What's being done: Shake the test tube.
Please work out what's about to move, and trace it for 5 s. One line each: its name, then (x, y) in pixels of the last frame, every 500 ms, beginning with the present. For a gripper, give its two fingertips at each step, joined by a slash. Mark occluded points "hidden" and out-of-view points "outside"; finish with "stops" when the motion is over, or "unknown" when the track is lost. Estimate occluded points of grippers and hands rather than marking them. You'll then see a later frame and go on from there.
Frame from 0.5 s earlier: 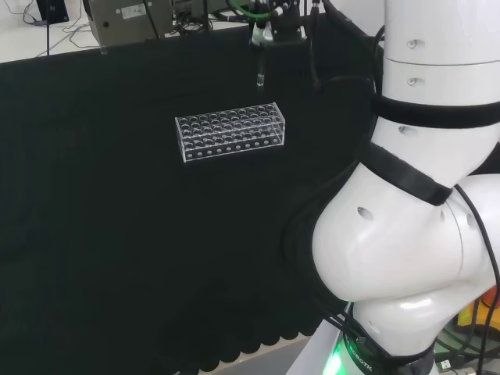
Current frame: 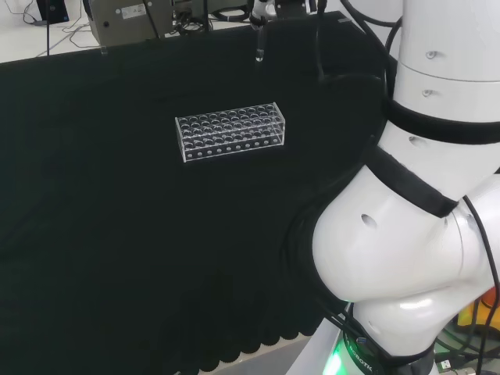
clear test tube: (262, 34) (230, 35) (198, 35) (213, 36) (259, 37) (298, 29) (281, 33) (232, 35) (198, 34) (215, 32) (256, 30)
robot gripper: (257, 20)/(270, 20) (226, 19)/(238, 19) (195, 18)/(207, 19) (209, 18)/(221, 19) (253, 21)/(265, 20) (289, 14)/(301, 12) (274, 17)/(286, 16) (228, 17)/(240, 17) (196, 14)/(208, 16) (212, 13)/(223, 14) (251, 12)/(263, 12)

